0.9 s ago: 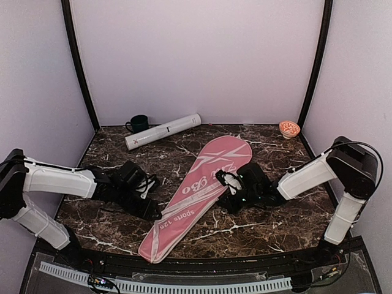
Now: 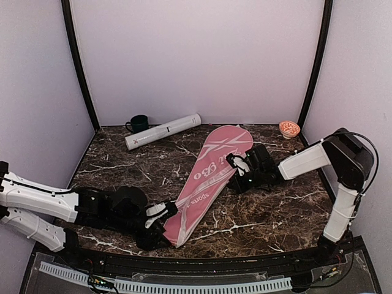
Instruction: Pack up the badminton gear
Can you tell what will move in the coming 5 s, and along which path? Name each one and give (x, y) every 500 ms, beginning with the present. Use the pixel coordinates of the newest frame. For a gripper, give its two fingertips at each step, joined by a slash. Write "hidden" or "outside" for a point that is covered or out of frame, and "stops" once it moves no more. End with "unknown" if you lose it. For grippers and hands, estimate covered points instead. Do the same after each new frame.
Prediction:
pink racket bag: (211, 180) (212, 180) (215, 180) (220, 175) (225, 170) (228, 169) (228, 171) (228, 173) (228, 173) (228, 174) (224, 179)
left gripper: (169, 247)/(172, 244) (169, 249)/(172, 246) (179, 246)/(181, 243) (188, 240)/(189, 236) (191, 231)/(192, 227) (192, 229)/(192, 225) (196, 217)/(197, 213) (201, 205)/(202, 201) (213, 196)/(216, 193) (225, 194)/(228, 191) (241, 221)/(244, 217)
right gripper: (228, 187)/(227, 184) (229, 188)/(228, 185) (231, 189)/(230, 185) (226, 199)/(224, 196) (212, 223)/(212, 220) (201, 237)/(200, 234) (214, 218)/(213, 214) (229, 198)/(227, 194) (247, 179)/(245, 174) (259, 170)/(258, 164) (263, 170)/(262, 167)

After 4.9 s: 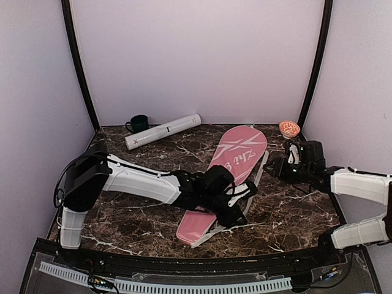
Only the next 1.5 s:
pink racket bag: (224, 179) (224, 179) (205, 175) (193, 172)
left gripper: (244, 225)/(247, 221) (219, 195)/(223, 191) (196, 180)/(200, 176) (182, 175)/(185, 171)
right gripper: (265, 170)/(263, 166) (252, 174)/(251, 171) (222, 174)/(220, 170) (214, 162)/(212, 157)

